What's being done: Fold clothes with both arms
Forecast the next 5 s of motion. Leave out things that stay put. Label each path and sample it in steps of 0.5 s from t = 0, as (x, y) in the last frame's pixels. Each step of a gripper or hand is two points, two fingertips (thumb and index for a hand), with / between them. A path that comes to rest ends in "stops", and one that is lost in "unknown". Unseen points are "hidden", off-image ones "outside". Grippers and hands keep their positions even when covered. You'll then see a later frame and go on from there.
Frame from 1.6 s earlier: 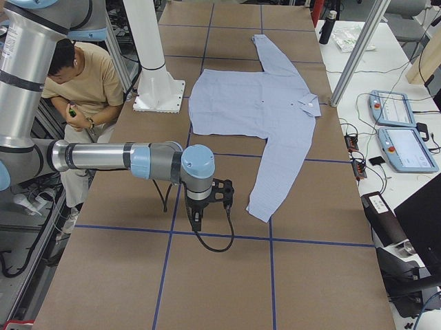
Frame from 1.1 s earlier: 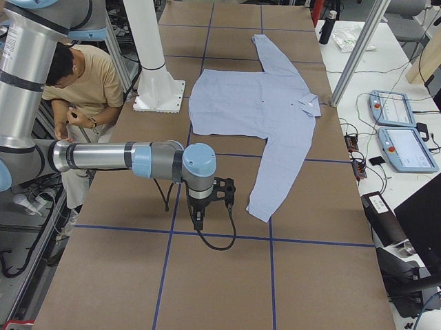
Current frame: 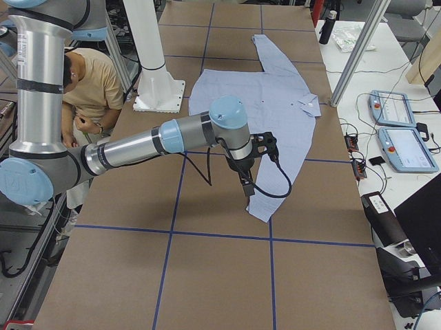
hand on the left: (75, 143)/(71, 148) (85, 142)/(84, 149) (91, 141)/(92, 149) outside outside outside outside outside outside outside outside
robot's right gripper: (244, 171)/(250, 194) (251, 180)/(257, 202) (251, 181)/(253, 202) (262, 195)/(265, 213) (270, 201)/(272, 215) (269, 206)/(271, 218) (266, 208)/(268, 220) (264, 211)/(266, 223) (265, 214)/(266, 218) (268, 204)/(268, 205) (283, 150)/(283, 150)

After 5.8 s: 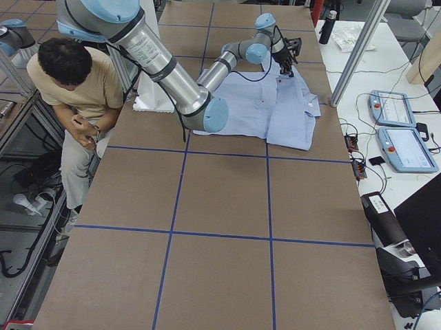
robot's left gripper: outside outside outside outside outside outside/(255, 3) (258, 16)/(256, 20) (257, 32)/(257, 35) (256, 35)/(256, 37) stops
robot's right gripper: (291, 78)/(291, 78) (288, 71)/(288, 71) (280, 69)/(280, 69) (281, 56)/(277, 63) (284, 51)/(281, 61) (283, 71)/(283, 83) (272, 100)/(276, 115) (267, 117)/(271, 134) stops

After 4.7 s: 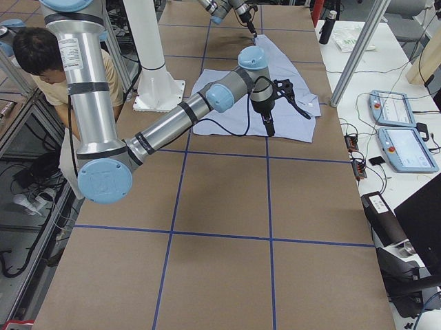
robot's left gripper: (255, 35)/(255, 38) (256, 37)/(256, 38) (257, 37)/(257, 37) (270, 41)/(270, 41) (275, 59)/(275, 59) (272, 75)/(272, 75) (275, 85)/(275, 85) (269, 94)/(269, 94) (263, 104)/(263, 104) (260, 104)/(261, 110) (258, 96)/(258, 105)
robot's right gripper: (266, 118)/(271, 135) (266, 118)/(271, 135) (267, 118)/(271, 135) (267, 118)/(271, 136) (267, 118)/(271, 136) (267, 119)/(271, 137) (267, 120)/(271, 137) (267, 120)/(271, 137) (267, 120)/(271, 138) (267, 120)/(271, 137) (264, 110)/(265, 127)

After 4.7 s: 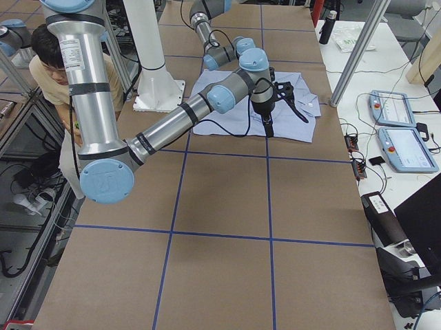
hand on the left: (83, 140)/(86, 147) (87, 141)/(89, 149) (91, 142)/(93, 150) outside outside outside outside outside outside (65, 89)/(69, 95) (57, 91)/(59, 96)
robot's left gripper: (260, 101)/(261, 110) (256, 89)/(255, 98) (245, 62)/(241, 69) (231, 48)/(228, 54) (218, 52)/(216, 57) (214, 60)/(212, 64) (211, 67)/(210, 71) (209, 69)/(208, 72) stops
robot's right gripper: (267, 118)/(270, 136) (259, 106)/(259, 123) (233, 97)/(230, 111) (207, 97)/(203, 110) (202, 100)/(199, 115) (200, 110)/(198, 124) (202, 113)/(199, 127) stops

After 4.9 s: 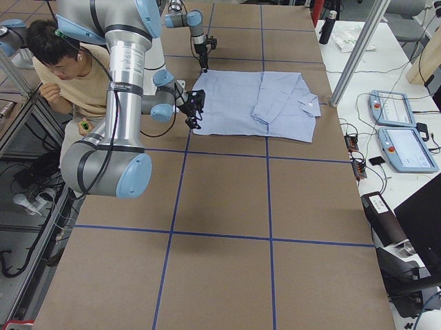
yellow handheld switch with green button: (85, 126) (85, 126) (85, 125) (83, 124) (82, 124) (79, 128) (79, 127) (80, 126) (78, 125) stops
hand on the left: (56, 85)/(59, 90) (63, 136)/(60, 143) (60, 152)/(57, 159) (52, 148)/(51, 154) (43, 143)/(46, 148) (58, 152)/(54, 157) (62, 153)/(56, 158) stops
hand on the right: (85, 121)/(79, 130) (84, 119)/(79, 129) (83, 119)/(78, 128) (82, 118)/(77, 128) (81, 118)/(76, 128) (79, 121)/(74, 132) (79, 121)/(74, 132) (80, 120)/(74, 130) (79, 119)/(73, 129) stops

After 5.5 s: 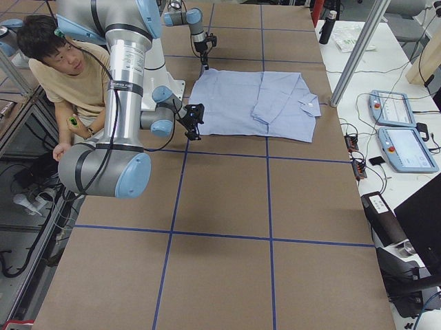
light blue long-sleeved shirt: (253, 105) (253, 105) (253, 105) (253, 105) (253, 103) (253, 99) (247, 96) (241, 92) (245, 98) (249, 100) (252, 101)
hand on the left: (62, 155)/(56, 159) (58, 152)/(58, 156) (55, 150)/(59, 154) (55, 150)/(59, 154) (54, 151)/(59, 156) (54, 153)/(59, 157) (55, 153)/(60, 157) (56, 152)/(61, 157) (58, 152)/(63, 157) stops
robot's left gripper: (208, 70)/(208, 70) (209, 70)/(209, 70) (209, 70)/(209, 70) (209, 70)/(209, 70) (209, 69)/(209, 69) (205, 55)/(205, 55) (197, 27)/(197, 27) (220, 39)/(220, 39) (244, 42)/(244, 42) (256, 47)/(256, 47) (266, 62)/(266, 62)
robot's right gripper: (202, 125)/(199, 139) (199, 127)/(196, 137) (199, 130)/(196, 137) (197, 131)/(196, 134) (195, 131)/(195, 132) (194, 108)/(194, 108) (188, 82)/(188, 82) (205, 84)/(205, 84) (226, 87)/(226, 87) (246, 93)/(246, 93) (258, 109)/(258, 109)

